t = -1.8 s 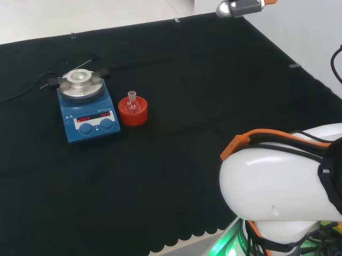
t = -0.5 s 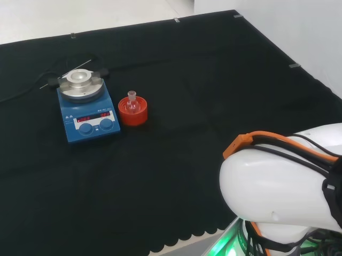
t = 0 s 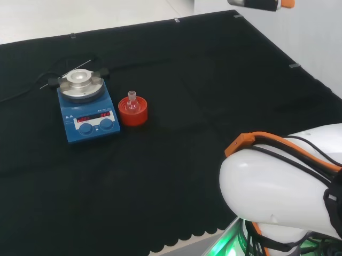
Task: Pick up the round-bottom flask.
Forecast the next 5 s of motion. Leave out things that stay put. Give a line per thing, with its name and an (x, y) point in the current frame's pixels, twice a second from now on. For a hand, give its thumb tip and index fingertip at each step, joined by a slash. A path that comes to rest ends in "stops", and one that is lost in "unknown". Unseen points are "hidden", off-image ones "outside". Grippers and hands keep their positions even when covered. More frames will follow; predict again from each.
white and black robot hand: outside outside (211, 15)/(227, 3) (217, 25)/(233, 13) (210, 41)/(222, 28) (202, 57)/(212, 44) (195, 68)/(202, 55) (187, 75)/(194, 64) (181, 76)/(186, 66) (169, 79)/(173, 69) (161, 80)/(166, 71)

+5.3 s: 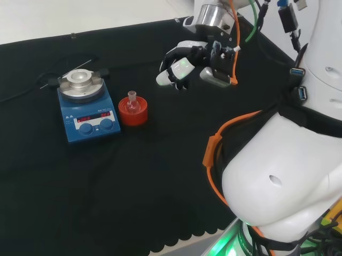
white and black robot hand: (158, 81)/(162, 72) (157, 84)/(160, 74) (152, 88)/(154, 79) (146, 81)/(149, 72) (139, 83)/(143, 75) (134, 85)/(138, 77) (130, 88)/(134, 79) (129, 87)/(132, 78) (128, 86)/(131, 76) (128, 86)/(130, 76) (129, 92)/(130, 81)

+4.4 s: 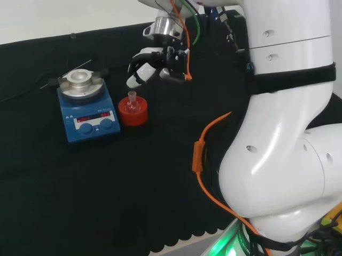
white and black robot hand: (128, 85)/(130, 75) (129, 90)/(130, 80) (130, 96)/(130, 85) (129, 97)/(128, 85) (127, 99)/(125, 85) (129, 101)/(125, 86) (129, 103)/(125, 87) (130, 105)/(127, 90) (133, 105)/(129, 92) (132, 103)/(128, 92) (127, 104)/(123, 93)

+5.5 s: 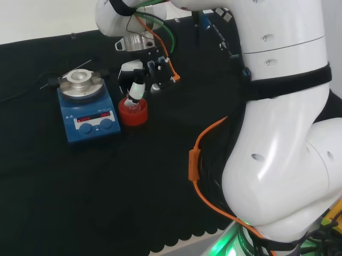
clear glass round-bottom flask: (133, 104) (133, 104) (133, 104) (132, 104) (132, 104) (132, 103) (132, 102) (131, 99) (130, 95) (128, 91) (128, 85)
white and black robot hand: (126, 104)/(123, 94) (127, 105)/(125, 95) (127, 105)/(126, 96) (127, 104)/(126, 96) (128, 104)/(126, 97) (128, 103)/(126, 97) (129, 100)/(126, 94) (128, 97)/(125, 91) (126, 93)/(123, 87) (126, 88)/(122, 83) (126, 82)/(121, 77)

